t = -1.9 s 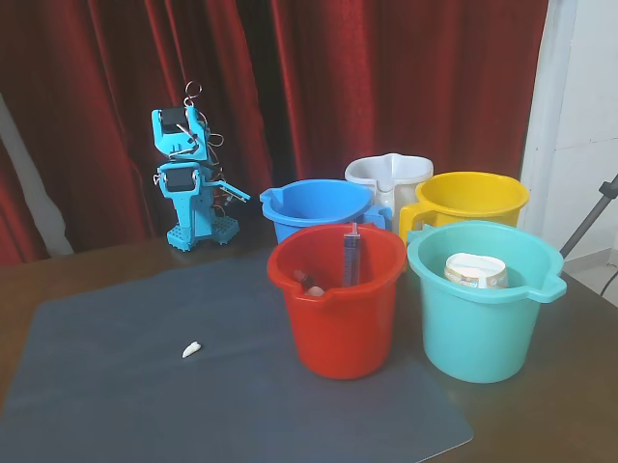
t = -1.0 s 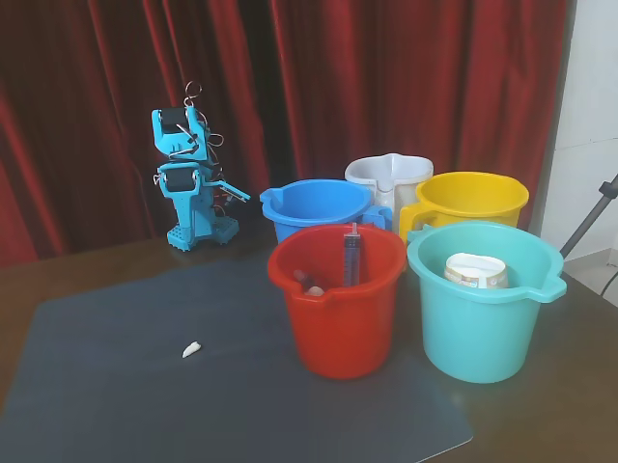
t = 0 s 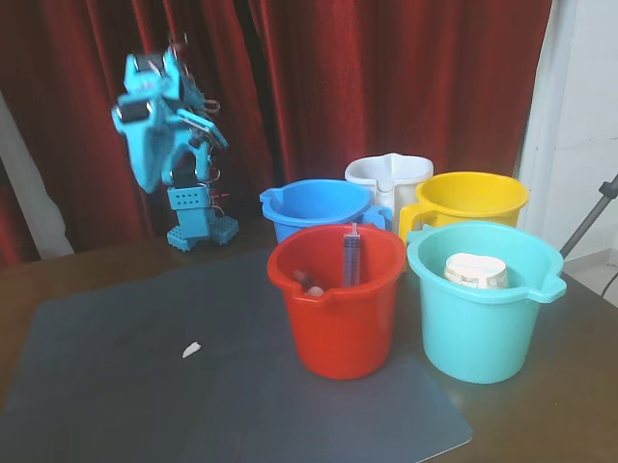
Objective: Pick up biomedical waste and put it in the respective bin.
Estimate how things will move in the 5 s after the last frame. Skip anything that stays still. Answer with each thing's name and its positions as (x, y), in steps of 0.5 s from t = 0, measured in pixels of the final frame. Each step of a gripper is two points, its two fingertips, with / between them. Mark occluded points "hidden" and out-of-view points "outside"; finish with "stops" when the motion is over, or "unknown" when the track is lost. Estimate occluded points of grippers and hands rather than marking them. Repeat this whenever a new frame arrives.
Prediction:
gripper: (152, 196)/(152, 196) (143, 275)/(142, 275) (154, 321)/(154, 321) (203, 325)/(195, 351) (205, 331)/(195, 356) (192, 333)/(181, 358) (192, 337)/(181, 363) (194, 349)/(182, 374) (193, 357)/(188, 367) (195, 360)/(193, 362) (195, 360)/(194, 361)

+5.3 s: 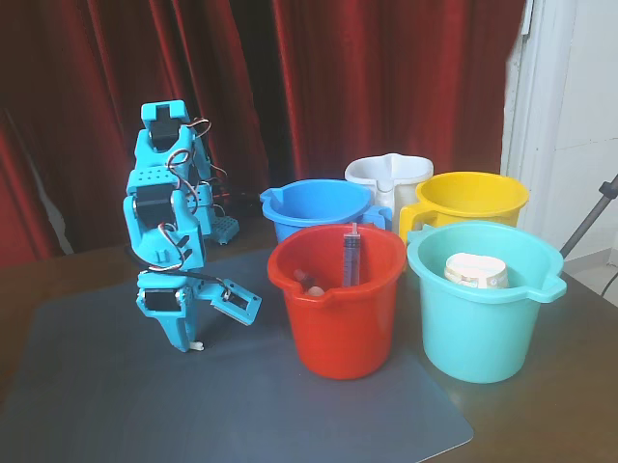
small white tooth-like piece: (193, 345) (177, 341) (157, 317) (248, 232) (339, 147) (405, 134) (464, 138) (472, 158) (473, 157) hidden hidden
gripper: (188, 362)/(187, 363) (171, 346)/(170, 347) (155, 321)/(154, 322) (220, 260)/(218, 260) (330, 157)/(329, 157) (419, 112)/(419, 112) (464, 149)/(463, 149) (475, 167)/(475, 167) (479, 162)/(479, 164) (426, 161)/(426, 162) outside

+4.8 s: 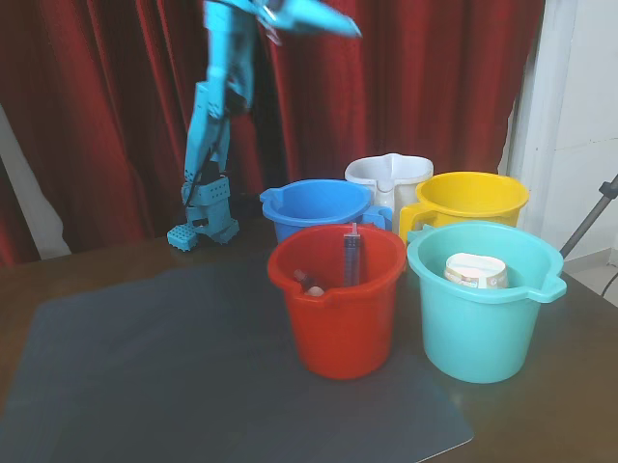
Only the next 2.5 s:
gripper: (346, 21)/(346, 21) outside (184, 190)/(184, 190) (179, 250)/(179, 250) (170, 246)/(170, 246) (170, 246)/(170, 246)

